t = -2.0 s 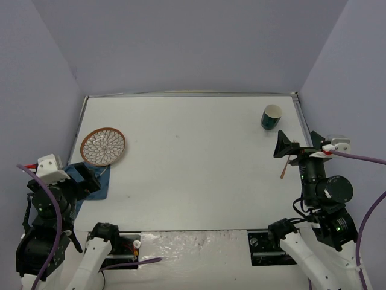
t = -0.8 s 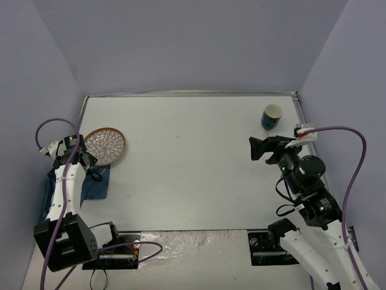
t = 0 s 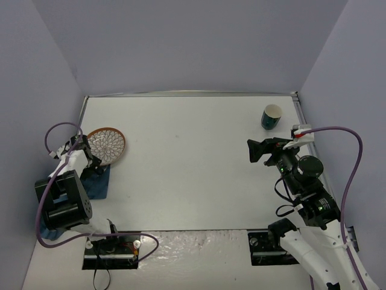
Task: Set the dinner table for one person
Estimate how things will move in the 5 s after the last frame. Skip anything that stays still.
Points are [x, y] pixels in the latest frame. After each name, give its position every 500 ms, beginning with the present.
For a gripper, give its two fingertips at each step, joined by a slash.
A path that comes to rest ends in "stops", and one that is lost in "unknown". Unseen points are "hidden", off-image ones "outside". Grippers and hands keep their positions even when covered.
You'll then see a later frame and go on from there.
blue cartoon placemat: [74, 195] [74, 196] [94, 193] [151, 157] [184, 157] [192, 157] [206, 170] stops
robot's left gripper: [80, 188]/[92, 171] [84, 180]/[85, 179] [90, 168]/[91, 167] [137, 127]/[139, 126] [189, 145]/[190, 145] [216, 183]/[217, 184] [205, 175]/[223, 187] [162, 166]/[183, 168] [151, 176]/[170, 174] [155, 177]/[172, 175] [153, 180]/[171, 178]
robot's right gripper: [248, 140]/[272, 137] [248, 141]/[273, 139] [244, 142]/[268, 139] [237, 138]/[259, 136] [238, 135]/[261, 133] [243, 135]/[266, 138] [245, 130]/[269, 136] [216, 117]/[236, 115] [202, 138]/[216, 127] [197, 140]/[209, 129] [194, 139]/[205, 128]

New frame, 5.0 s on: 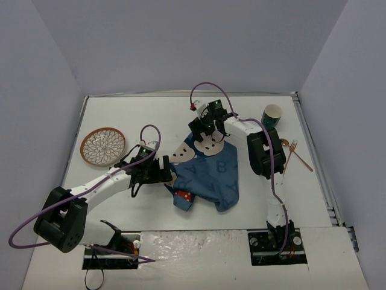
blue cartoon placemat: [206, 170] [206, 169] [206, 166] [209, 162] [217, 162] [219, 162] [221, 161] [213, 152] [204, 133] [202, 137] [202, 159]
robot's left gripper: [153, 180]/[171, 178] [152, 179]/[169, 177] [151, 175]/[168, 171] [161, 179]/[176, 174] [165, 186]/[183, 180] [177, 191]/[195, 187] [186, 192]/[195, 190] [174, 182]/[175, 181] [133, 128]/[135, 128] [123, 140]/[125, 141] [138, 154]/[140, 154]
robot's right gripper: [194, 139]/[206, 128] [197, 133]/[197, 133] [207, 121]/[207, 121] [214, 117]/[215, 117] [223, 117]/[224, 116] [225, 117]/[226, 117] [227, 118]/[228, 118] [235, 115]/[237, 115] [257, 91]/[259, 91] [278, 96]/[280, 95] [253, 104]/[255, 104]

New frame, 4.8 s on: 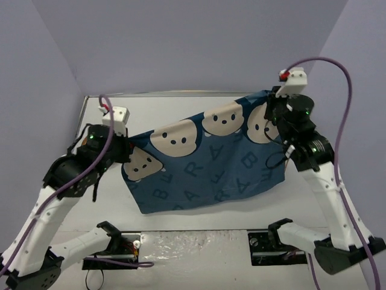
robot's left gripper: [129, 144]/[131, 145] [141, 159]/[142, 159] [139, 145]/[144, 144] [132, 132]/[155, 130] [144, 170]/[165, 169] [153, 176]/[169, 174] [162, 158]/[178, 157] [163, 168]/[176, 168] [162, 173]/[173, 173] [164, 150]/[183, 150] [168, 137]/[182, 135]
robot's right gripper: [268, 97]/[270, 97] [238, 120]/[240, 119] [228, 109]/[239, 106] [232, 105]/[251, 103] [234, 147]/[251, 152] [242, 136]/[258, 143] [213, 101]/[230, 100] [205, 115]/[219, 114] [212, 106]/[225, 106] [215, 105]/[229, 106] [227, 126]/[243, 132]

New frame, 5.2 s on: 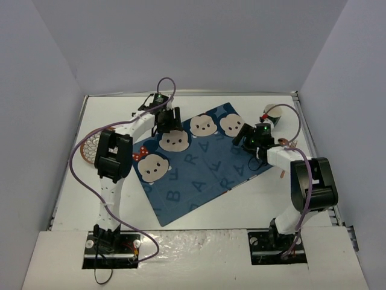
floral plate with brown rim: [103, 146] [103, 146] [103, 146] [103, 146] [103, 146] [103, 146] [103, 146] [103, 146] [129, 145] [182, 145] [205, 148]
robot's left gripper: [171, 133]/[182, 132] [168, 135]/[179, 133] [166, 132]/[181, 129] [119, 122]/[137, 112] [90, 180]/[100, 161] [97, 177]/[100, 160] [98, 166]/[100, 156] [99, 163]/[99, 161] [95, 151]/[96, 149] [160, 139]/[161, 138] [190, 153]/[191, 153]
robot's right gripper: [234, 141]/[249, 149] [251, 142]/[264, 152] [251, 137]/[265, 147] [243, 118]/[261, 124] [225, 133]/[244, 134] [222, 140]/[241, 139] [223, 140]/[242, 139] [224, 140]/[243, 139] [224, 140]/[244, 139] [226, 140]/[246, 140] [229, 140]/[250, 139]

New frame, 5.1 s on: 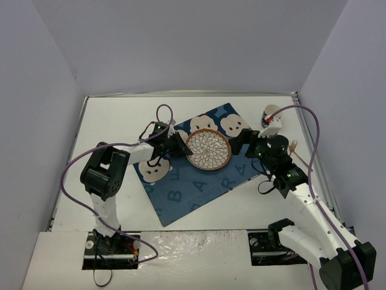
dark green mug: [271, 117] [271, 117] [271, 117] [271, 117] [271, 117] [271, 117] [271, 117] [271, 117] [268, 116] [255, 100] [233, 95]
robot's left gripper: [191, 153]/[192, 152] [192, 152]/[193, 151] [191, 155]/[192, 155] [181, 158]/[195, 149] [141, 138]/[162, 135] [111, 155]/[134, 151] stops
robot's right gripper: [229, 140]/[250, 140] [230, 140]/[250, 140] [230, 141]/[251, 141] [233, 139]/[255, 139] [254, 126]/[276, 131] [256, 125]/[274, 129] [264, 122]/[277, 126] [268, 122]/[271, 123] [268, 124]/[271, 124] [256, 108]/[259, 107] [231, 104]/[233, 102]

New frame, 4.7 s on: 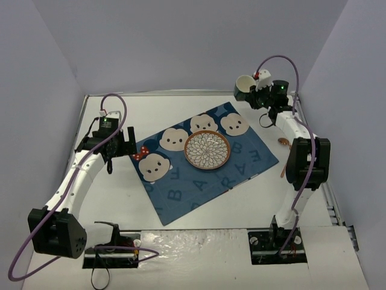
dark green mug: [244, 88] [225, 100] [226, 104] stops
copper spoon: [296, 155] [296, 155] [296, 155] [296, 155] [296, 155] [296, 155] [296, 155] [296, 155] [296, 155] [294, 154] [286, 153]
robot's right gripper: [246, 99]/[249, 98] [230, 107]/[232, 106] [232, 108]/[234, 107] [232, 113]/[234, 111] [233, 112]/[244, 106] [270, 119]/[287, 120] [286, 143]/[301, 145] [281, 146]/[293, 145] [283, 148]/[292, 147] [284, 146]/[291, 145] [284, 145]/[285, 145]

